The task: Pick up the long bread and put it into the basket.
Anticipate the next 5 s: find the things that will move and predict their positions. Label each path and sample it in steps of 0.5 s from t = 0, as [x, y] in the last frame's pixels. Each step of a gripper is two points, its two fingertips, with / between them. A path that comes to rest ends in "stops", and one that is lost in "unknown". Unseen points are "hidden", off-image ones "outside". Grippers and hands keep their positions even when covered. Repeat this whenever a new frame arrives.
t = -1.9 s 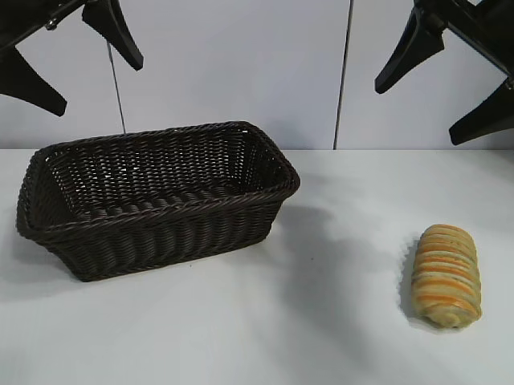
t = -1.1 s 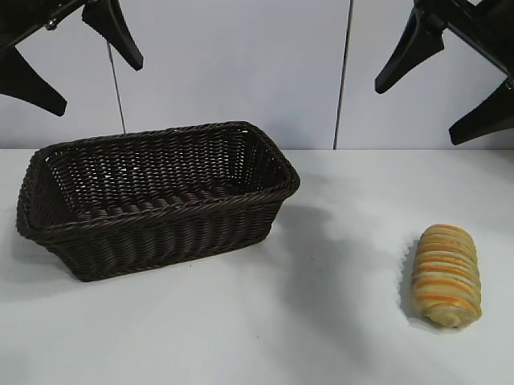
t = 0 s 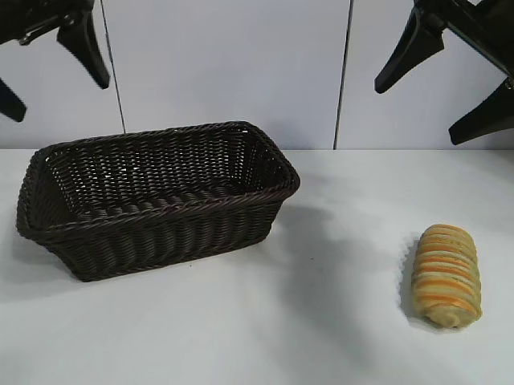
dark wicker basket: [157, 201] [157, 201] [157, 201] [165, 199] [197, 192] [229, 186] [240, 201] [238, 214] stops
left gripper: [22, 119]/[106, 87] [3, 196]/[89, 175] [29, 212]/[80, 198] [56, 220]/[81, 211] [84, 205]/[105, 197] [112, 190]/[129, 182] [125, 202]/[140, 196] [92, 208]/[170, 190] [18, 127]/[98, 116] outside outside

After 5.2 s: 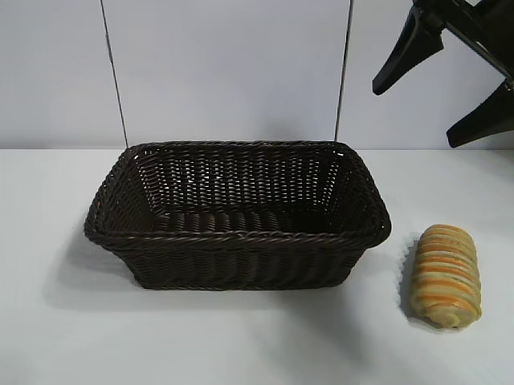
long striped bread: [447, 277] [447, 277] [447, 277] [447, 277] [447, 277] [447, 277] [447, 277] [447, 276] [451, 275] [470, 181] [430, 133]
right gripper: [375, 92]/[451, 145] [375, 94]/[451, 146] [375, 96]/[451, 147] [375, 98]/[451, 148] [376, 100]/[452, 149] [404, 125]/[476, 159] [437, 184]/[509, 194] [421, 236]/[496, 244] [443, 257]/[472, 256] [467, 164]/[488, 162] [427, 115]/[449, 112]

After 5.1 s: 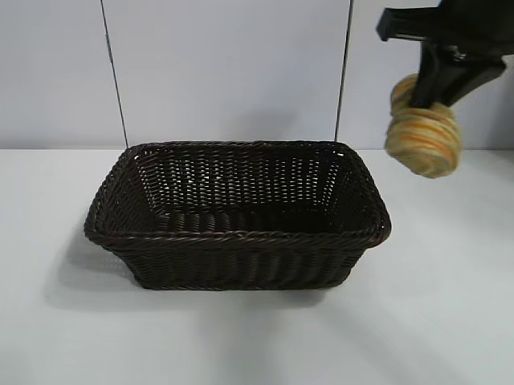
long striped bread: [422, 128] [331, 148] [281, 180] [276, 205] [278, 210] stops
right gripper: [418, 110]/[440, 107] [326, 134]/[345, 130] [274, 166]/[293, 161] [247, 161]/[298, 156] [282, 120]/[354, 117] [354, 77]/[428, 74] [425, 33]/[502, 31] outside outside outside outside

